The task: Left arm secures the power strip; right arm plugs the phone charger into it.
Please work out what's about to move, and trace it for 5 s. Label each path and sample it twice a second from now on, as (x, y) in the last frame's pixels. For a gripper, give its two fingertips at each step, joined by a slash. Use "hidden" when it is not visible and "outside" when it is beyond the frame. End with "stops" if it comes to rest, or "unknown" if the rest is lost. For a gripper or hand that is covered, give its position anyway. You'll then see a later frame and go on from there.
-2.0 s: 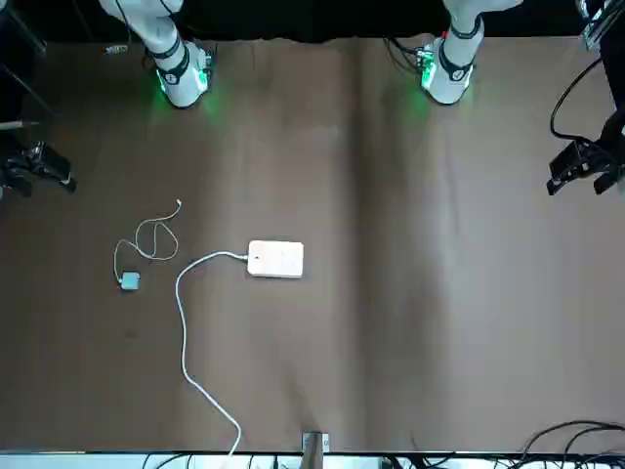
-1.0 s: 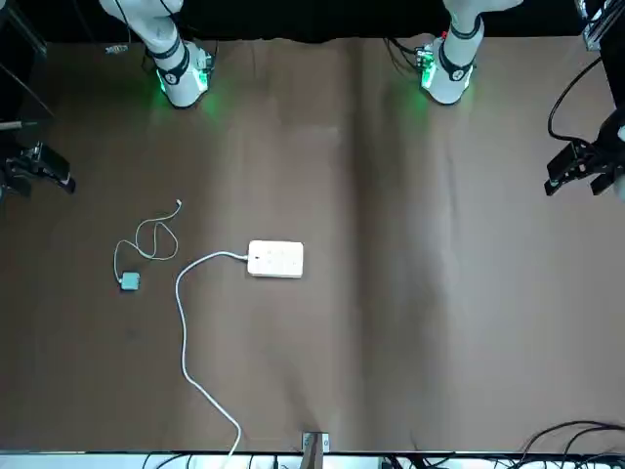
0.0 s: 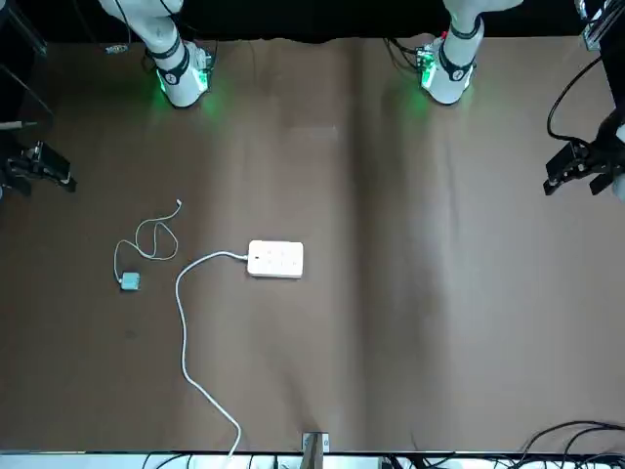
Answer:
left gripper: (73, 191)/(28, 194) (62, 195)/(20, 207) (50, 199)/(11, 220) (40, 202)/(5, 232) (59, 205)/(40, 243) (77, 209)/(74, 254) (91, 230)/(87, 273) (104, 252)/(99, 292) (116, 264)/(110, 302) (124, 262)/(119, 299) (132, 260)/(128, 297)
right gripper: (547, 194)/(594, 193) (535, 199)/(568, 197) (524, 204)/(543, 201) (510, 210)/(517, 206) (475, 218)/(480, 214) (440, 226)/(444, 222) (414, 237)/(418, 233) (389, 248)/(393, 244) (364, 254)/(368, 251) (338, 253)/(342, 249) (315, 252)/(318, 248)

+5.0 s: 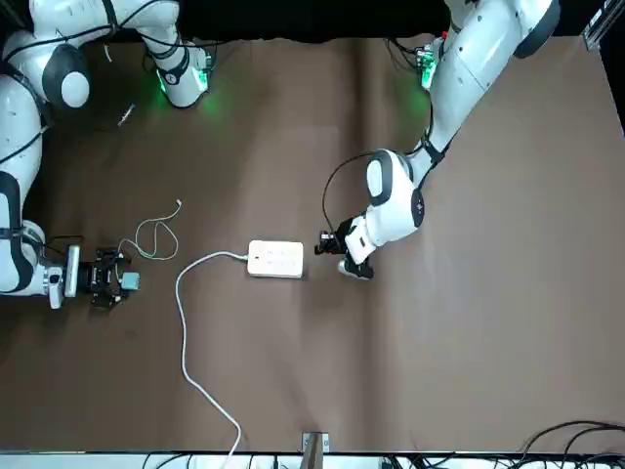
light blue phone charger: (130, 281) (130, 281) (130, 281) (130, 281) (130, 281) (130, 281) (130, 281) (130, 281) (129, 282) (120, 283) (92, 278)
left gripper: (132, 260)/(128, 297) (132, 261)/(127, 298) (131, 266)/(125, 301) (132, 268)/(124, 304) (135, 267)/(128, 301) (134, 264)/(130, 296) (133, 268)/(130, 294) (132, 271)/(130, 292) (132, 272)/(129, 293) (123, 273)/(120, 292) (96, 268)/(93, 289)
right gripper: (315, 252)/(318, 248) (303, 252)/(306, 248) (298, 258)/(301, 254) (296, 262)/(299, 257) stops

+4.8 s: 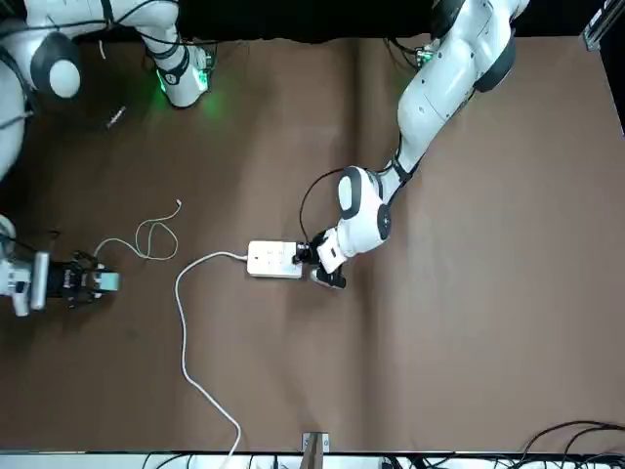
light blue phone charger: (108, 281) (68, 274) (92, 275) (121, 274) (153, 266) (192, 243) (229, 228) (255, 224) (262, 229) (267, 239) (269, 245)
left gripper: (111, 272)/(108, 291) (74, 262)/(69, 286) (99, 263)/(94, 281) (128, 264)/(124, 275) (160, 258)/(159, 266) (199, 239)/(199, 247) (236, 225)/(237, 234) (263, 221)/(264, 230) (270, 227)/(270, 234) (274, 237)/(274, 245) (276, 243)/(276, 250)

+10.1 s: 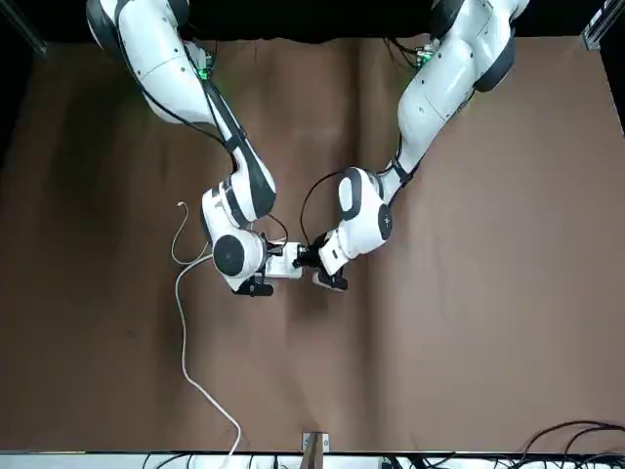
left gripper: (275, 246)/(275, 255) (275, 246)/(275, 255) (276, 246)/(275, 255) (278, 247)/(274, 256) (280, 247)/(274, 256) (273, 257)/(266, 264) (264, 270)/(255, 275) (204, 276)/(197, 282) (132, 262)/(126, 270) (78, 237)/(35, 234) (71, 223)/(27, 219)
right gripper: (293, 266)/(296, 261) (293, 266)/(296, 261) (293, 266)/(296, 261) (293, 266)/(296, 261) (293, 266)/(296, 261) (293, 266)/(296, 262) (294, 267)/(297, 263) (292, 269)/(295, 264) (294, 273)/(297, 268) (318, 268)/(322, 263) (352, 263)/(362, 266)

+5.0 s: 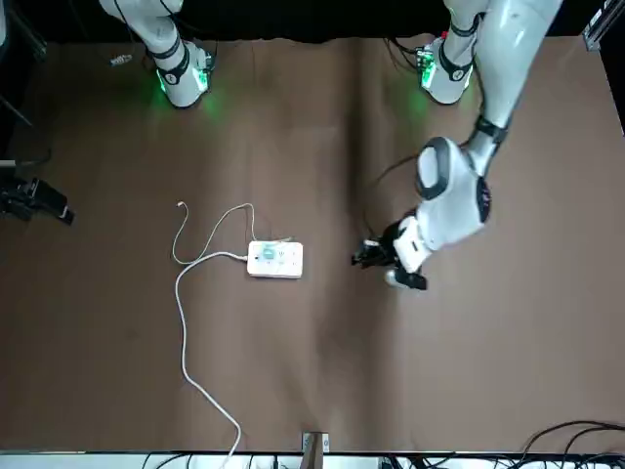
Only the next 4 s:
left gripper: (71, 223)/(27, 219) (85, 219)/(42, 217) (99, 216)/(57, 216) (109, 214)/(67, 215) stops
right gripper: (352, 263)/(362, 266) (395, 262)/(404, 261) (439, 261)/(447, 257) (479, 253)/(495, 247) (513, 229)/(557, 227) (546, 194)/(594, 191) (548, 183)/(595, 179) stops

